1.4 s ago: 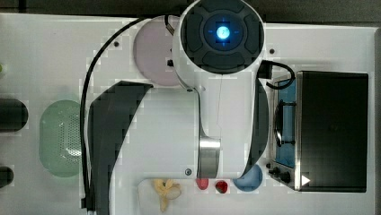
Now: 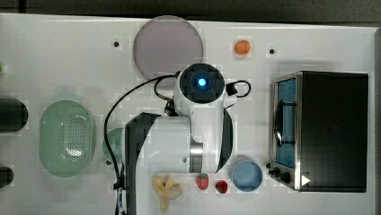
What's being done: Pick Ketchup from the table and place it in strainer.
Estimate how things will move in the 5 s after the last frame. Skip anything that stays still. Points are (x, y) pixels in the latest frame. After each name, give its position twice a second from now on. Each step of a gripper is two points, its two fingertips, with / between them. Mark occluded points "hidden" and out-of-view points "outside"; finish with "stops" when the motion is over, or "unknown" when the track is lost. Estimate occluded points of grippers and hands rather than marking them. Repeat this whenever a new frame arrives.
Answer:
red ketchup bottle: hidden (189, 121) (189, 121) (190, 121) (189, 118) (187, 115) (177, 114) (137, 120) (96, 126) (65, 132) (68, 134)
gripper: (207, 125)/(178, 115) (210, 115)/(181, 116) (205, 121)/(179, 125) (203, 131)/(181, 134) (202, 127)/(185, 129) (208, 130)/(188, 132) (189, 133)/(164, 137) (141, 137)/(116, 141) (90, 140)/(66, 143) (65, 151)/(43, 149) (72, 153)/(49, 152)

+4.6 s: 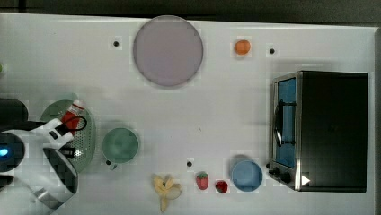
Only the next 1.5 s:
red ketchup bottle: (65, 132) (69, 135) (74, 138) (73, 139)
gripper: (65, 151)/(43, 150) (73, 154)/(48, 152) (68, 149)/(39, 144) (69, 137)/(36, 123)

